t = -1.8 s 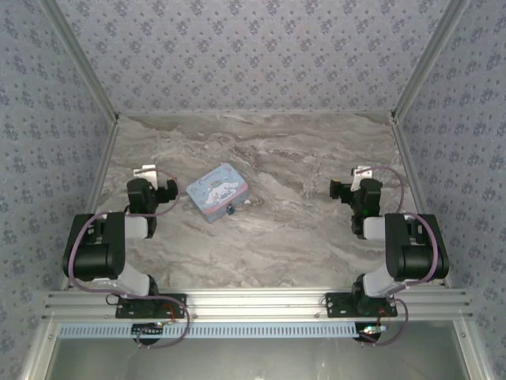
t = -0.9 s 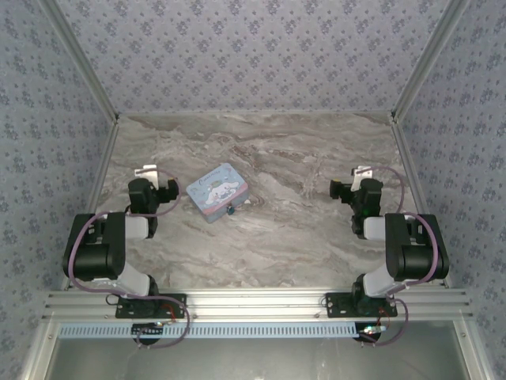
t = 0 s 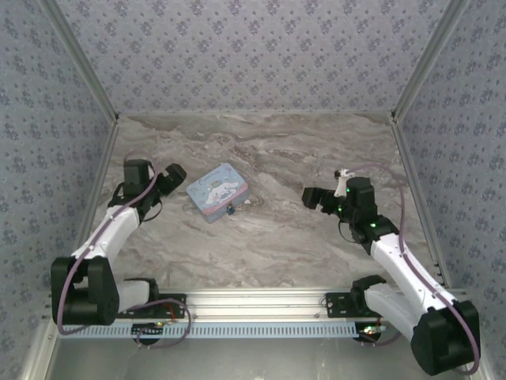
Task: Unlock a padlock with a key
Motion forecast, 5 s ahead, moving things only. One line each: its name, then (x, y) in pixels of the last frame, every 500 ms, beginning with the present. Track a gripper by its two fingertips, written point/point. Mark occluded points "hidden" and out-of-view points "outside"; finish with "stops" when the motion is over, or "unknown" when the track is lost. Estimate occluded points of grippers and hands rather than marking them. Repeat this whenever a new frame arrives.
blue cartoon tin box: (217, 192) (222, 191) (237, 189) (245, 188) stops
small blue padlock: (230, 209) (231, 209) (241, 208) (246, 208) stops
robot's left gripper: (162, 189)/(181, 172) (189, 199)/(206, 182) (217, 182)/(236, 168) (199, 170)/(219, 156) (180, 176)/(200, 160) stops
robot's right gripper: (306, 192)/(330, 194) (292, 207)/(318, 207) (292, 215)/(316, 213) (276, 215)/(292, 209) (267, 224)/(279, 214) (265, 224)/(275, 214) (267, 223)/(274, 216) (269, 222)/(274, 216) (272, 219)/(273, 218) (279, 221)/(281, 219) (276, 226)/(283, 220)

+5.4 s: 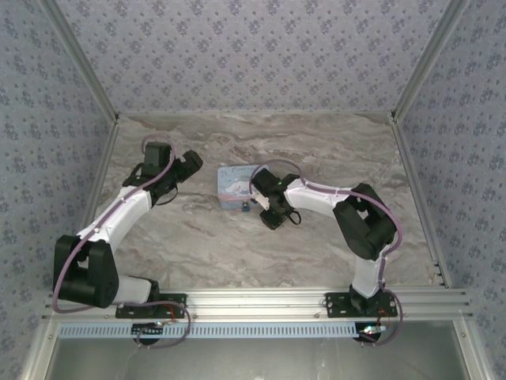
small silver keys on ring: hidden hidden hidden hidden hidden hidden (305, 172) (300, 173) (299, 173) (300, 174) (284, 195)
robot's left gripper: (176, 177)/(197, 161) (176, 177)/(196, 161) (175, 177)/(195, 161) (174, 178)/(195, 161) (197, 160)/(220, 154) (257, 158)/(274, 177) (291, 159)/(301, 180) (298, 164)/(303, 180) (299, 172)/(301, 176) (299, 178)/(299, 178) (282, 192)/(282, 192)
robot's right gripper: (271, 224)/(278, 217) (274, 227)/(281, 220) (272, 226)/(279, 219) (274, 223)/(275, 223) (282, 204)/(282, 204) (314, 166)/(315, 166) (307, 168)/(308, 169) (302, 169)/(302, 169) (301, 167)/(301, 167) (303, 169)/(304, 169) (305, 183)/(318, 172)

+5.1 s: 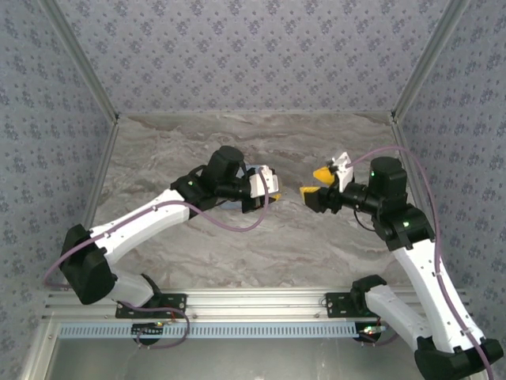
small silver keys on ring: (281, 199) (279, 200) (277, 200) (278, 200) (286, 188) (296, 170) (296, 164) (296, 158) (299, 155) (298, 158) (293, 159)
robot's left gripper: (279, 195)/(279, 195) (269, 199)/(269, 199) (269, 198)/(269, 198) (268, 198)/(268, 198) (259, 172)/(265, 192) (262, 143)/(274, 144) (284, 151)/(289, 144) (296, 150)/(299, 143) (301, 147)/(301, 146) (301, 148)/(301, 148) (289, 144)/(289, 144)
robot's right gripper: (301, 191)/(314, 176) (280, 211)/(286, 195) (276, 204)/(279, 195) (279, 200)/(279, 200) (289, 192)/(290, 192) (301, 167)/(301, 167) (303, 163)/(303, 163) (299, 164)/(299, 164) (299, 160)/(299, 160) (299, 162)/(301, 162) (301, 163)/(306, 163)

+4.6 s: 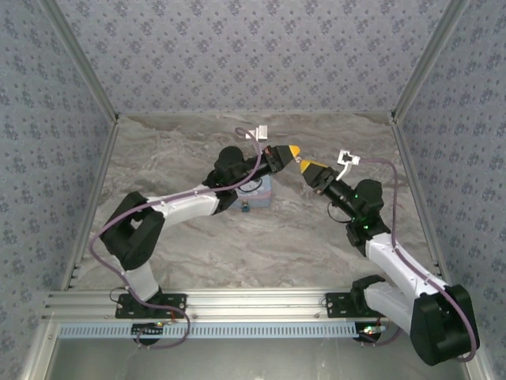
blue cartoon tin box: (244, 187) (244, 187) (244, 187) (244, 187) (244, 187) (244, 187) (244, 187) (244, 187) (247, 184) (250, 180) (252, 178)
small silver keys on ring: (298, 159) (291, 159) (287, 159) (285, 160) (283, 161) (280, 162) (271, 176) (257, 179) stops
robot's left gripper: (298, 148)/(298, 148) (289, 146)/(289, 146) (286, 154)/(286, 154) (287, 153)/(287, 153) (287, 152)/(287, 152) (277, 146)/(281, 147) (239, 171)/(252, 171) (231, 202)/(247, 199) (237, 203)/(253, 201) (238, 197)/(252, 201) (243, 198)/(255, 202)
robot's right gripper: (302, 162)/(306, 162) (297, 161)/(301, 160) (284, 164)/(287, 161) (282, 166)/(284, 164) (282, 166)/(283, 165) (282, 168)/(282, 168) (275, 178)/(276, 178) (260, 181)/(260, 181) stops

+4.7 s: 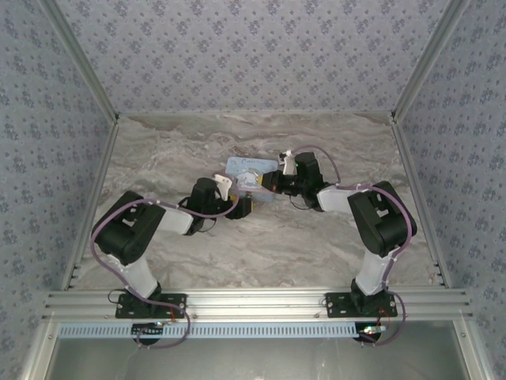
blue cartoon tin box: (251, 179) (253, 177) (255, 175) (257, 173) (260, 173) (261, 172) (264, 172) (267, 174) stops
small blue padlock: (249, 198) hidden hidden hidden hidden hidden (263, 189) (267, 190) stops
small silver keys on ring: (256, 178) (256, 178) (256, 177) (256, 177) (256, 177) (262, 185) (272, 198) (277, 203) (275, 199) (273, 196) (273, 195)
robot's left gripper: (240, 199)/(253, 203) (246, 196)/(256, 200) (253, 195)/(261, 197) (254, 193)/(260, 193) (255, 192)/(259, 192) (256, 194)/(260, 193) (262, 191)/(264, 189) stops
robot's right gripper: (259, 180)/(259, 180) (259, 179)/(259, 179) (259, 179)/(259, 179) (259, 179)/(259, 179) (259, 179)/(259, 179) (264, 174)/(264, 174) (274, 207)/(274, 206) (276, 206)/(277, 206) (277, 205)/(277, 205) (275, 201)/(275, 201) (275, 200)/(275, 200)

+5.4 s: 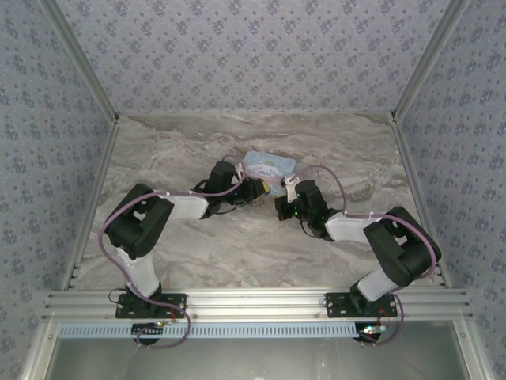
robot's right gripper: (275, 199)/(275, 199) (275, 199)/(275, 199) (275, 199)/(275, 199) (275, 200)/(276, 200) (275, 199)/(275, 199) (272, 198)/(273, 198) (269, 193)/(269, 192) (272, 197)/(272, 197) (271, 202)/(271, 202) (269, 203)/(269, 203) (266, 204)/(266, 204)

